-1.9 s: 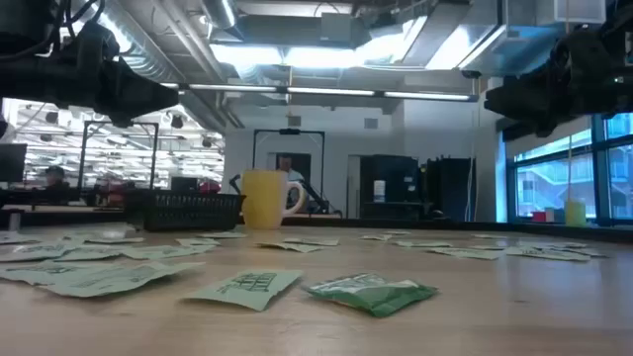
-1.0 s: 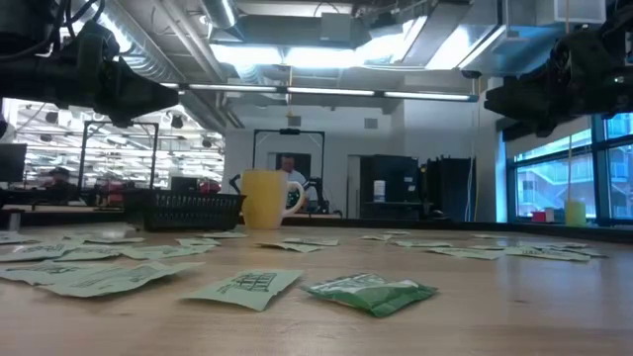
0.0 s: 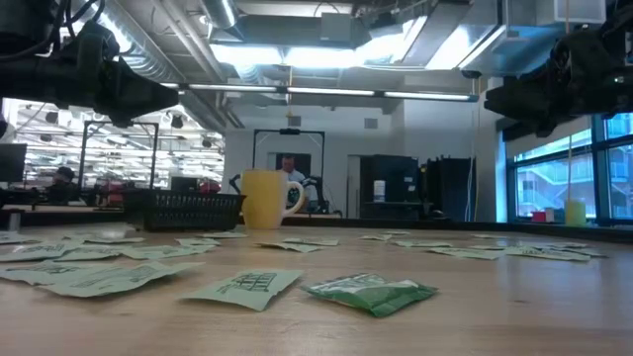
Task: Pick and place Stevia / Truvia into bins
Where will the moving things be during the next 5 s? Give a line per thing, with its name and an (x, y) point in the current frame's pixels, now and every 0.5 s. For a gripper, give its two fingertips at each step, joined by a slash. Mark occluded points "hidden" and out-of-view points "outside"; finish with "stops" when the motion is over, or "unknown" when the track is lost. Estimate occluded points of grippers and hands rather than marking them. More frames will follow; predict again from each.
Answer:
robot's left gripper: (178, 103)/(177, 99) (178, 103)/(177, 99) (178, 103)/(177, 99) (178, 103)/(177, 99) (178, 103)/(177, 99) (178, 103)/(177, 99) (178, 104)/(178, 99) (178, 103)/(178, 98) (193, 73)/(191, 65) (249, 120)/(248, 117) (258, 167)/(255, 169)
robot's right gripper: (486, 96)/(484, 105) (486, 96)/(484, 105) (486, 96)/(484, 105) (486, 96)/(484, 105) (486, 96)/(484, 105) (486, 96)/(484, 105) (486, 94)/(484, 103) (486, 93)/(484, 101) (486, 81)/(485, 90) (487, 73)/(486, 81) (487, 79)/(485, 86)

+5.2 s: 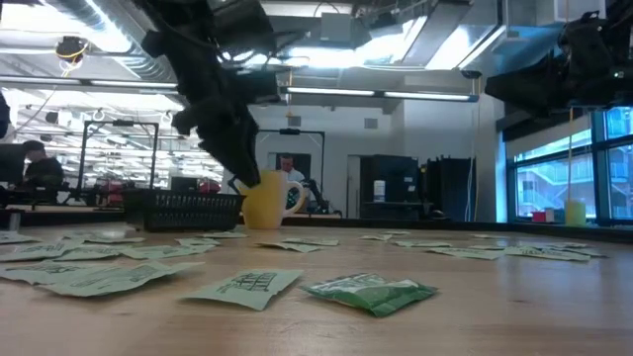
pale green Stevia packet: (223, 234) (221, 234) (220, 233) (219, 232) (219, 232) (217, 209) (206, 168) (182, 186) hidden hidden hidden
robot's left gripper: (256, 186)/(251, 188) (243, 218)/(238, 222) (238, 232)/(233, 236) (236, 235)/(234, 236) (235, 235)/(235, 235) (263, 202)/(263, 202) (225, 163)/(225, 163) (193, 195)/(193, 195) (199, 200)/(199, 200) (197, 190)/(198, 191) (164, 153)/(165, 151)

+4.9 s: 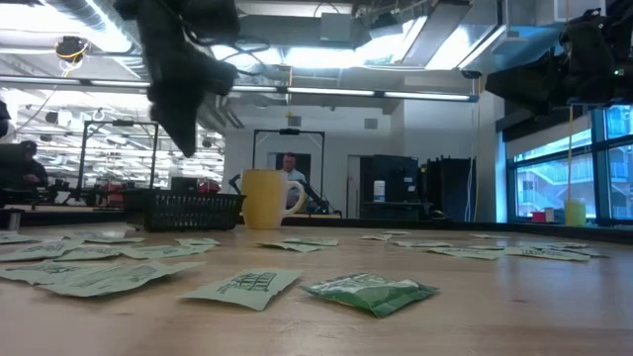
green and white Truvia packet: (102, 234) (102, 234) (102, 234) (102, 234) (101, 235) (100, 236) (100, 236) (100, 235) (140, 170) hidden hidden
robot's left gripper: (186, 155)/(187, 153) (103, 164)/(105, 164) (81, 206)/(84, 207) (80, 221)/(83, 222) (70, 232)/(74, 235) (75, 238)/(79, 239) (83, 239)/(88, 240) (89, 231)/(89, 231) (141, 159)/(141, 159) (163, 166)/(163, 166) (172, 190)/(172, 190)

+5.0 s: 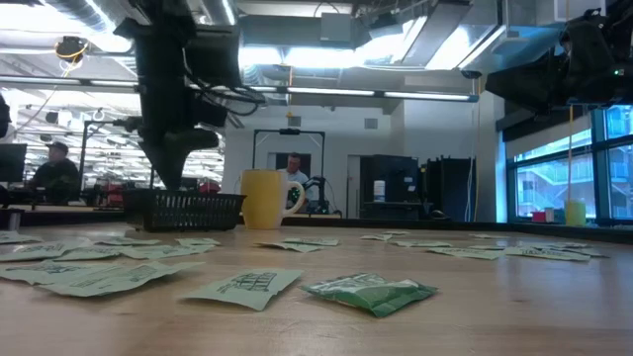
pale green Stevia packet: (13, 237) (13, 237) (13, 237) (13, 237) (13, 238) (11, 239) (10, 240) (9, 238) (61, 213) (150, 179) (184, 176)
robot's left gripper: (172, 190)/(172, 190) (169, 181)/(173, 184) (146, 138)/(151, 139) (37, 160)/(45, 163) (2, 217)/(12, 221) outside/(2, 239) outside/(11, 248) (11, 245)/(17, 246) (50, 228)/(51, 228) (191, 157)/(191, 157) (194, 175)/(194, 175)
robot's right gripper: (487, 79)/(485, 86) (487, 75)/(486, 82) (486, 88)/(484, 96) (486, 91)/(484, 101) stops

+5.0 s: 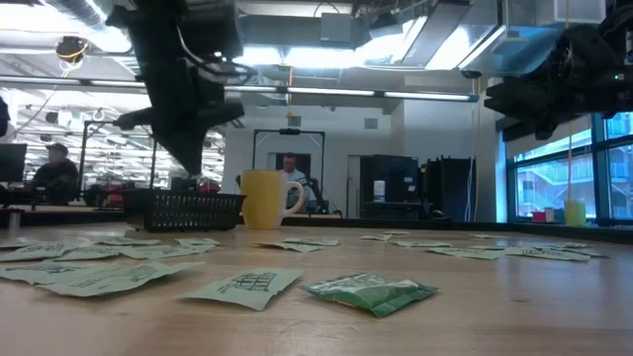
pale green Stevia packet: (128, 241) (128, 241) (128, 241) (128, 241) (128, 241) (128, 241) (129, 241) (129, 240) (162, 196) (201, 161) (206, 180)
robot's left gripper: (194, 175)/(194, 175) (184, 200)/(184, 201) (183, 198)/(187, 199) (209, 157)/(213, 156) (216, 135)/(216, 131) (157, 206)/(155, 206) (123, 257)/(121, 260) (120, 259)/(120, 259) (170, 178)/(170, 178) (212, 139)/(212, 139) (207, 170)/(207, 170)

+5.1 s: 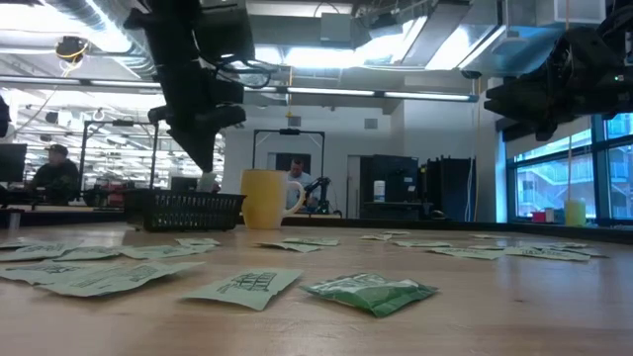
robot's left gripper: (206, 170)/(207, 170) (201, 192)/(201, 192) (202, 199)/(204, 200) (209, 160)/(213, 160) (119, 149)/(116, 145) outside outside outside outside outside (59, 175)/(59, 175)

